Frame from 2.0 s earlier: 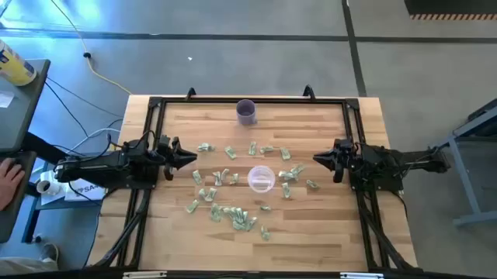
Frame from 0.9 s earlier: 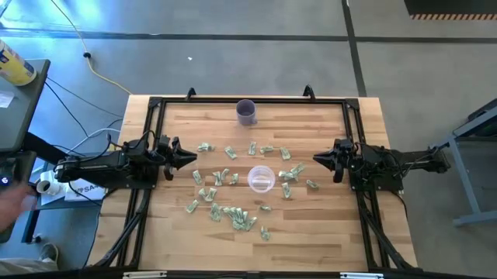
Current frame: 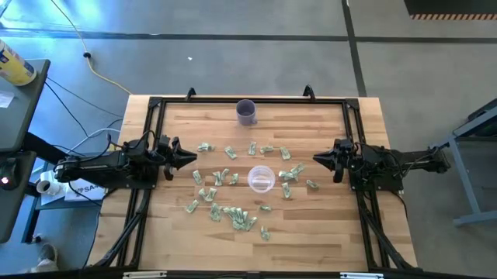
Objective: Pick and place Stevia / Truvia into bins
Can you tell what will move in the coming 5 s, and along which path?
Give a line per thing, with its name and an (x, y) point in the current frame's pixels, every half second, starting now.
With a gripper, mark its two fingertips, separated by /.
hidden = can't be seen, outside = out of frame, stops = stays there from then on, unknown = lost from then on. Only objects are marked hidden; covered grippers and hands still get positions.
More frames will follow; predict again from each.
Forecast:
robot's right gripper: (313, 158)/(313, 156) (313, 158)/(313, 156) (313, 158)/(313, 156) (313, 158)/(313, 156) (313, 158)/(313, 156) (313, 158)/(313, 156) (313, 158)/(313, 156) (313, 158)/(313, 156) (313, 158)/(313, 156) (315, 149)/(315, 148) (330, 126)/(329, 126)

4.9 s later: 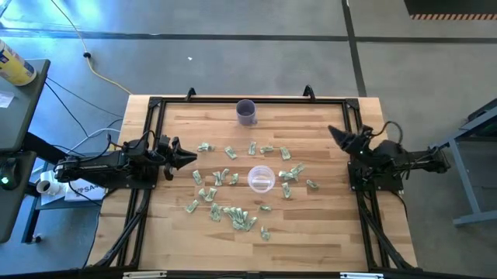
robot's right gripper: (329, 126)/(328, 126) (319, 132)/(318, 132) (311, 146)/(317, 140) (316, 176)/(317, 164) (314, 194)/(314, 183) (309, 190)/(312, 181) (314, 189)/(315, 181) (311, 189)/(312, 182) (303, 182)/(304, 182) (266, 167)/(266, 167) (259, 181)/(262, 175)

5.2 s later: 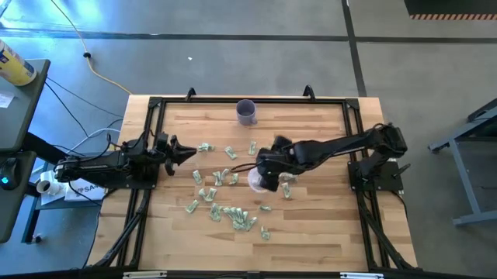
robot's left gripper: (197, 150)/(196, 152) (192, 136)/(192, 135) (205, 151)/(206, 152) (209, 146)/(210, 149) (203, 147)/(203, 151) (203, 143)/(204, 152) (201, 149)/(201, 152) (199, 153)/(199, 153) (247, 166)/(247, 166) (262, 176)/(262, 178) (218, 150)/(221, 160)
robot's right gripper: (264, 170)/(268, 158) (302, 161)/(308, 149) (301, 169)/(305, 157) (301, 161)/(306, 150) (301, 159)/(307, 148) (301, 158)/(308, 147) (301, 158)/(308, 147) (301, 161)/(308, 152) (302, 184)/(308, 174) (304, 188)/(310, 178) (297, 175)/(302, 163)

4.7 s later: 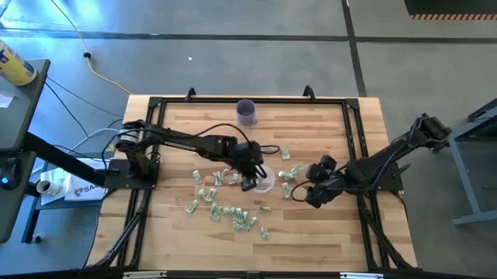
green sweetener packet: (285, 153) (285, 153) (285, 153) (285, 153) (285, 153) (285, 153) (285, 153) hidden hidden hidden (261, 180)
robot's left gripper: (256, 171)/(257, 177) (207, 147)/(209, 156) (200, 142)/(202, 151) (204, 150)/(204, 150) (255, 165)/(255, 165) (251, 168)/(256, 177) (204, 161)/(209, 168) (194, 156)/(199, 162) (197, 150)/(201, 156) (217, 148)/(220, 154) (224, 146)/(227, 157)
robot's right gripper: (303, 186)/(308, 174) (297, 171)/(301, 159) (297, 168)/(301, 156) (304, 166)/(311, 156) (313, 180)/(319, 169) (309, 180)/(313, 168) (292, 163)/(297, 152) (281, 155)/(287, 146) (291, 157)/(291, 157) (268, 167)/(269, 166) (266, 178)/(268, 169)

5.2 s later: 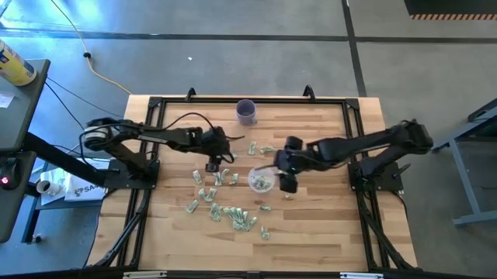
green sweetener packet: (231, 153) (231, 154) (234, 160) hidden hidden (263, 181) stops
green sweetener packet: (286, 190) (286, 190) (286, 190) (286, 190) (286, 190) (286, 190) (285, 187) (284, 183) (271, 172) (263, 177) (263, 179)
robot's left gripper: (227, 146)/(226, 158) (232, 150)/(230, 158) (233, 161)/(233, 161) (257, 175)/(257, 175) (242, 160)/(244, 174) (212, 174)/(215, 182) (204, 162)/(207, 170) (201, 154)/(204, 161) (208, 156)/(210, 162) (188, 163)/(191, 169) (197, 171)/(197, 179)
robot's right gripper: (276, 174)/(278, 160) (285, 173)/(291, 159) (289, 173)/(295, 159) (299, 180)/(305, 165) (303, 193)/(305, 178) (288, 191)/(293, 179) (283, 194)/(291, 185) (292, 197)/(292, 196) (266, 175)/(266, 175) (273, 171)/(276, 159) (292, 173)/(295, 160)

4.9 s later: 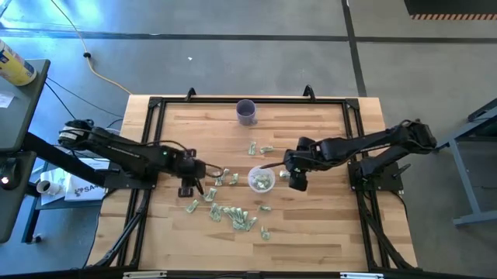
green sweetener packet: hidden (197, 177) (197, 177) hidden hidden hidden hidden hidden hidden (262, 181) (262, 181)
robot's left gripper: (198, 172)/(198, 180) (192, 168)/(197, 173) (194, 173)/(202, 172) (193, 176)/(201, 175) (208, 165)/(208, 165) (256, 156)/(256, 156) (257, 173)/(259, 176) (214, 167)/(220, 175) (196, 182)/(200, 187) (193, 184)/(195, 186) (193, 183)/(194, 184)
robot's right gripper: (290, 173)/(293, 160) (292, 172)/(296, 159) (293, 166)/(298, 153) (294, 164)/(299, 151) (299, 163)/(304, 150) (317, 169)/(324, 157) (312, 179)/(320, 167) (304, 173)/(306, 159) (287, 180)/(287, 167) (283, 180)/(284, 172) (286, 172)/(286, 172)

